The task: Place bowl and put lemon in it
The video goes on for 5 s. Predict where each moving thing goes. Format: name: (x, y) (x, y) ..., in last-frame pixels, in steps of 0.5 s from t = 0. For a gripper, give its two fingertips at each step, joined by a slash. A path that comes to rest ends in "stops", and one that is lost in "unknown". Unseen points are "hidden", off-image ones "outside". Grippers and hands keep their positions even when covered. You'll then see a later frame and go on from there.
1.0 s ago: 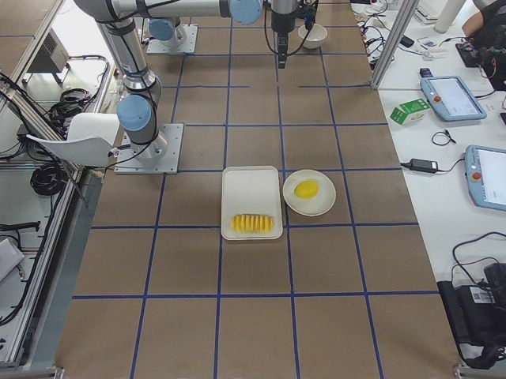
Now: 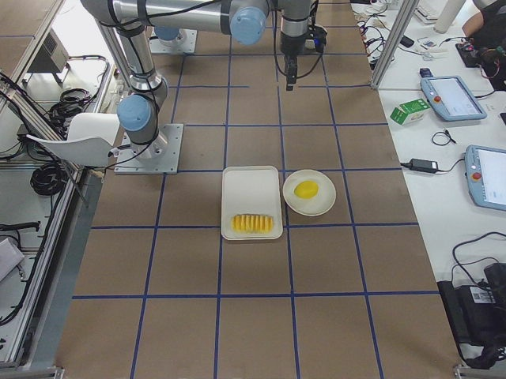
white bowl: (312, 36) (312, 36) (312, 36) (311, 36) (306, 35) (304, 34) hidden (282, 77) stops
yellow lemon: (306, 189) (306, 189) (306, 189) (306, 189) (305, 189) (301, 178) (292, 145) (282, 111) (285, 83) (285, 65) (285, 53)
left gripper: (289, 90)/(290, 84) (302, 128)/(302, 120) (315, 165)/(315, 156) (324, 193)/(322, 183) (319, 195)/(317, 185) (312, 184)/(310, 175) (302, 151)/(300, 143) (291, 117)/(290, 109) (293, 88)/(292, 80) (291, 70)/(291, 63) (290, 57)/(290, 51)
right gripper: (311, 33)/(311, 29) (311, 33)/(311, 30) (311, 33)/(311, 30) (310, 33)/(310, 29) (305, 31)/(305, 27) (298, 36)/(298, 33) (286, 55)/(286, 52) (283, 72)/(283, 69) (282, 71)/(282, 67) outside outside

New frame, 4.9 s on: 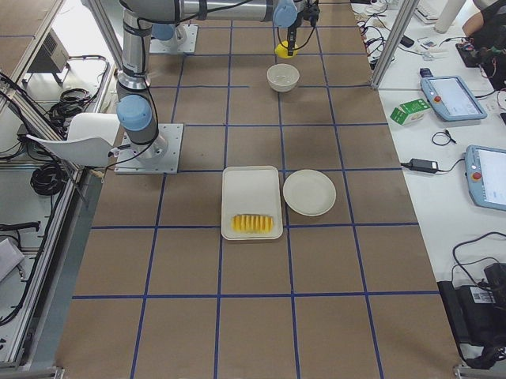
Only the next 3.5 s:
yellow lemon: (285, 51) (284, 66) (283, 77) stops
left gripper: (290, 54)/(290, 48) (290, 70)/(289, 64) (289, 81)/(288, 74) (288, 84)/(288, 77) (281, 64)/(281, 58) (274, 46)/(274, 41) (275, 51)/(275, 45) (275, 55)/(275, 49)

